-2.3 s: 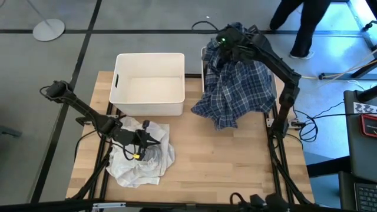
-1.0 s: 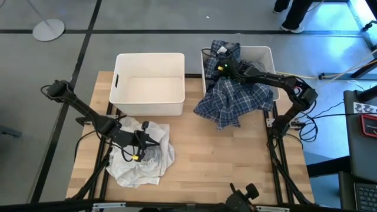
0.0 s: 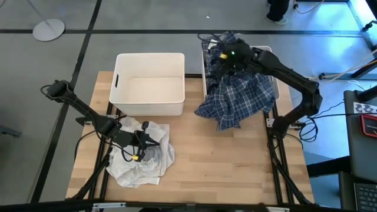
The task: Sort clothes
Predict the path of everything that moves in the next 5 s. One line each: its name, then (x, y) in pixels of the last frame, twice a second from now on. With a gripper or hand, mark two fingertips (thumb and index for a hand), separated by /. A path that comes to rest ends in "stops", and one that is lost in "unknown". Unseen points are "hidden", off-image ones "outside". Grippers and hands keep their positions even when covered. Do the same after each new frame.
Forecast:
blue plaid shirt: (234, 84) (234, 84) (234, 84) (234, 84) (234, 84) (234, 84) (234, 84) (234, 84) (234, 78) (234, 72) (233, 71)
robot's right gripper: (221, 60)/(226, 56) (212, 108)/(214, 102) (228, 144)/(230, 138) (237, 130)/(241, 125) (234, 127)/(238, 122) (235, 122)/(238, 117) (232, 124)/(236, 120) (224, 124)/(226, 120) (217, 111)/(217, 111) (226, 69)/(226, 69) (231, 78)/(231, 78)

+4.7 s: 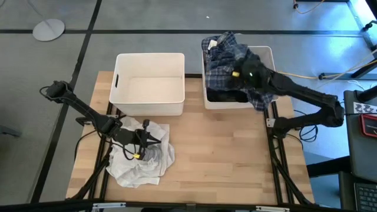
blue plaid shirt: (234, 69) (233, 72) (233, 73) (233, 72) (234, 72) (234, 77) (235, 82) (236, 91) stops
white plastic bin: (240, 77) (240, 77) (240, 77) (240, 77) (240, 77) (239, 77) (240, 82) (239, 94) stops
robot's left gripper: (161, 142)/(161, 142) (161, 142)/(161, 142) (161, 142)/(161, 142) (161, 142)/(161, 142) (161, 142)/(161, 142) (161, 142)/(161, 142) (161, 142)/(161, 142) (161, 142)/(161, 142) (161, 142)/(161, 142) (162, 142)/(162, 142) (161, 133)/(160, 142)
robot's right gripper: (231, 64)/(231, 64) (230, 85)/(230, 85) (227, 83)/(229, 83) (227, 76)/(230, 73) (221, 55)/(226, 52) (214, 69)/(217, 67) (216, 80)/(219, 77) (223, 69)/(227, 67) (214, 92)/(217, 88) (198, 143)/(199, 138) (193, 152)/(193, 147)

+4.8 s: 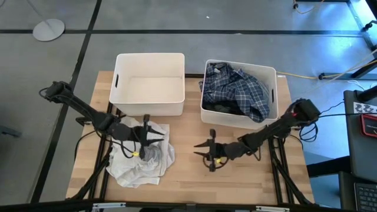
gray sock: (151, 154) (151, 154) (151, 154) (151, 154) (152, 147) (156, 115) (142, 86) (135, 71) (139, 93) hidden (141, 95)
robot's left gripper: (164, 136)/(164, 139) (149, 142)/(148, 152) (148, 147)/(149, 157) (149, 159)/(148, 162) (148, 160)/(148, 160) (150, 109)/(151, 110) (132, 74)/(133, 75) (133, 76)/(134, 77) (134, 75)/(139, 80) (151, 83)/(155, 91) (163, 121)/(163, 130)

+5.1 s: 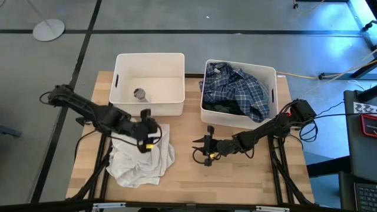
large white garment: (141, 151) (141, 151) (141, 151) (140, 150) (141, 149) (145, 151) (151, 156) (156, 148) (150, 111) (144, 73) (146, 72)
robot's left gripper: (161, 127)/(161, 136) (147, 145)/(146, 154) (145, 157)/(143, 165) (144, 157)/(142, 166) (144, 152)/(143, 158) (147, 159)/(147, 160) (154, 163)/(154, 163) (158, 138)/(158, 139) (153, 98)/(153, 99) (133, 54)/(134, 55) (140, 52)/(141, 53)

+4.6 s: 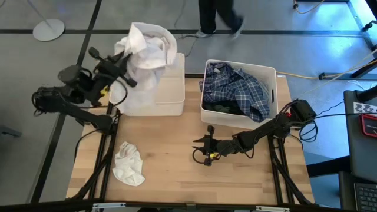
large white garment: (143, 66) (146, 73) (149, 80) (152, 84) stops
small white cloth: (128, 165) (128, 165) (128, 165) (128, 165) (128, 165) (128, 165) (128, 165) (128, 165) (128, 165) (129, 167) (138, 169)
human hand: outside outside outside (26, 50)/(26, 56) (1, 104)/(1, 112) outside outside outside outside outside outside
robot's left gripper: (131, 50)/(132, 51) (141, 54)/(142, 55) (144, 67)/(147, 70) (145, 69)/(151, 76) (154, 111)/(153, 120) (143, 135)/(144, 144) (128, 145)/(131, 153) (126, 151)/(129, 159) (126, 152)/(128, 157) (129, 155)/(129, 156) (138, 159)/(138, 159)

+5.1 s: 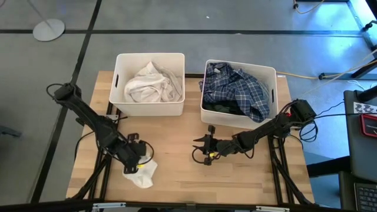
small white cloth: (140, 169) (145, 128) (148, 94) (141, 86) (138, 83) (143, 88) (146, 91) stops
robot's left gripper: (141, 157)/(141, 157) (157, 130)/(157, 131) (128, 69)/(129, 69) (118, 64)/(119, 64) (136, 72)/(137, 73) (137, 71)/(142, 78) (145, 102)/(145, 110) (147, 124)/(145, 130) (142, 150)/(140, 154) stops
robot's right gripper: (193, 146)/(193, 141) (193, 146)/(193, 141) (193, 145)/(193, 141) (192, 142)/(193, 137) (192, 142)/(193, 137) (192, 142)/(193, 138) (197, 150)/(197, 145) (213, 165)/(213, 164) (214, 160)/(214, 160) (215, 141)/(215, 141) (215, 127)/(215, 127)

